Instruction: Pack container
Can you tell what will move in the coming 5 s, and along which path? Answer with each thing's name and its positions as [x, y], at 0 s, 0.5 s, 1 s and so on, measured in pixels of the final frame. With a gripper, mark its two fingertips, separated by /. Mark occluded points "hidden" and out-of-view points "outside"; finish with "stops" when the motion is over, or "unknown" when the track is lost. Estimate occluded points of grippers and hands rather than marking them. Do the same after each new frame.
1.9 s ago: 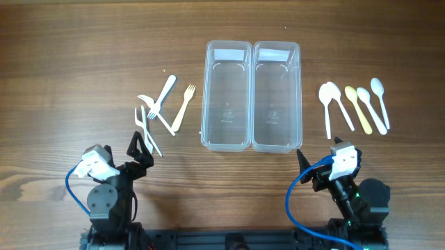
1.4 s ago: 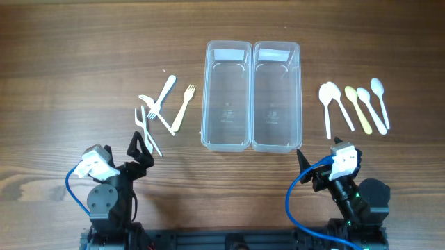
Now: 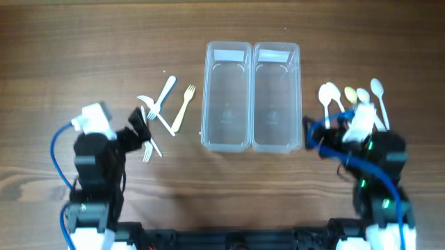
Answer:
white plastic spoon: [326, 109] [326, 109] [326, 109] [327, 110] [322, 106] [291, 85] [267, 112] stops
white plastic spoon: [340, 104] [340, 104] [340, 104] [340, 104] hidden [343, 101] [343, 101] [343, 101] [344, 101] [328, 71] [280, 89]
robot's left gripper: [103, 122]/[138, 111] [90, 96]/[124, 82] [92, 106]/[126, 92] stops
robot's right gripper: [305, 116]/[337, 116] [320, 76]/[352, 81] [316, 109]/[338, 115] [321, 109]/[335, 112] [327, 115]/[328, 115] [278, 84]/[279, 85] [311, 73]/[330, 77] [334, 105]/[347, 115] [338, 106]/[339, 107] [320, 75]/[321, 75] [268, 93]/[282, 93]

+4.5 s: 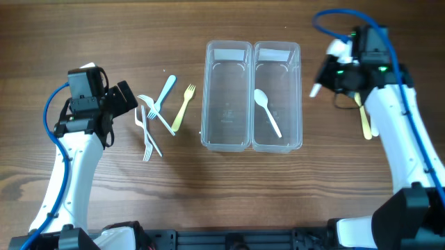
white plastic spoon: [328, 71] [280, 89] [280, 94] stops
yellow plastic spoon: [362, 114] hidden [361, 114] [358, 116] [355, 117] [302, 74] [273, 99] stops
white wide-handled spoon: [371, 111] [371, 111] [372, 111] [373, 111] [375, 111] hidden hidden hidden hidden [371, 110] [341, 105]
robot's right gripper: [320, 75]/[321, 75] [268, 93]/[282, 93] [360, 84]/[382, 89] [352, 106]/[368, 109] [355, 114]/[356, 115] [301, 69]/[302, 70] [286, 68]/[302, 69] [375, 88]/[391, 95] [367, 108]/[379, 112] [365, 108]/[375, 112] [366, 114]/[368, 115]

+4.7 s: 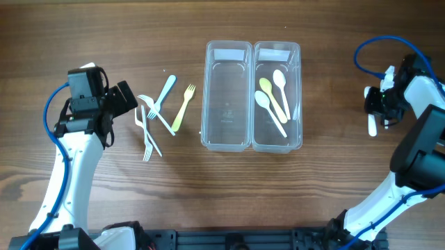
white wide-handled spoon: [371, 110] [316, 101] [264, 92] [262, 96] [260, 100] stops
translucent white spoon: [386, 101] [386, 101] [386, 101] [385, 101] [384, 101] [385, 102] [388, 103] [349, 78] [293, 62] [260, 92] [260, 92]
robot's left gripper: [93, 106]/[126, 92] [93, 106]/[126, 92] [93, 106]/[126, 92] [93, 106]/[126, 92] [93, 106]/[126, 92] [93, 106]/[126, 92] [93, 106]/[126, 92] [93, 106]/[126, 92] [93, 106]/[126, 92] [93, 101]/[126, 87] [120, 114]/[141, 102]
robot's right gripper: [367, 111]/[373, 113] [345, 104]/[347, 105] [266, 81]/[276, 80] [393, 81]/[415, 91] [379, 103]/[391, 108] [379, 110]/[385, 112] [382, 114]/[387, 116] [375, 104]/[376, 104] [275, 85]/[280, 85] [315, 45]/[341, 49] [354, 62]/[378, 76]

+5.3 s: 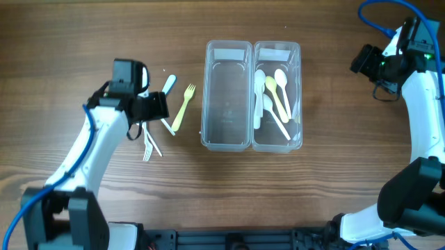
white plastic fork: [156, 113] [156, 113] [156, 113] [158, 103] [159, 93] [221, 87] [230, 88] [227, 91] stops
light blue plastic fork: [162, 98] [162, 98] [162, 98] [163, 98] [163, 98] [163, 98] [163, 98] [163, 98] [164, 98] [163, 99] [190, 75]
robot's left gripper: [140, 112]/[163, 108] [155, 111]/[168, 100] [154, 120]/[165, 110] [162, 122]/[169, 116] [162, 98]/[163, 97] [226, 86]/[226, 86] [179, 59]/[208, 64] [163, 92]/[177, 99] [160, 90]/[170, 94] [165, 95]/[166, 95] [200, 64]/[201, 64]

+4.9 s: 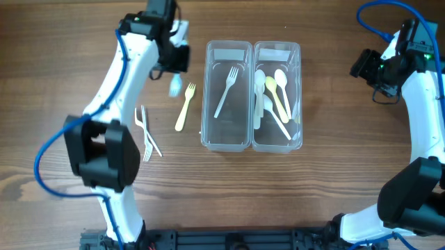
white plastic fork: [227, 91] [227, 91] [216, 87] stops
light blue plastic fork: [179, 69] [230, 95] [229, 101] [230, 102] [231, 102] [232, 102] [231, 101] [228, 95] stops
yellow plastic fork: [186, 107] [186, 107] [186, 107] [186, 107] [187, 107] [185, 104] [194, 91] [237, 81] [243, 88] stops
robot's left gripper: [178, 67]/[180, 68] [227, 82]/[236, 82] [167, 65]/[190, 66] [176, 96]/[189, 99] [185, 105]/[195, 108] [181, 105]/[182, 105] [195, 78]/[197, 78] [221, 85]/[230, 86] [136, 103]/[152, 98] [139, 116]/[152, 111] [142, 114]/[154, 112]

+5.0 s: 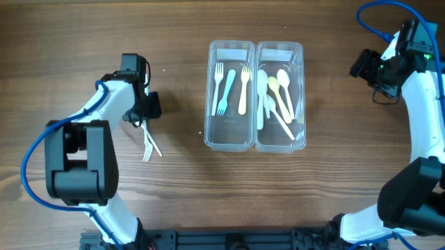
translucent white fork: [146, 135] [148, 125] [207, 98] [216, 107] [225, 117] stops
white plastic fork: [147, 133] [150, 131] [150, 131] [150, 131] [150, 131] [170, 102] [190, 73] [222, 73] [237, 86] stops
robot's left gripper: [142, 114]/[154, 112] [146, 103]/[146, 103] [232, 76]/[232, 76] [194, 67]/[218, 68] [144, 128]/[157, 116] [149, 133]/[152, 130] [173, 99]/[173, 99] [241, 75]/[241, 75] [229, 71]/[247, 77] [170, 39]/[194, 40] [148, 48]/[174, 47]
robot's right gripper: [353, 68]/[376, 81] [353, 68]/[375, 81] [352, 69]/[375, 82] [352, 69]/[375, 83] [352, 69]/[376, 83] [352, 69]/[376, 83] [352, 69]/[376, 83] [352, 69]/[376, 83] [353, 71]/[362, 76] [306, 73]/[306, 73] [310, 70]/[310, 70]

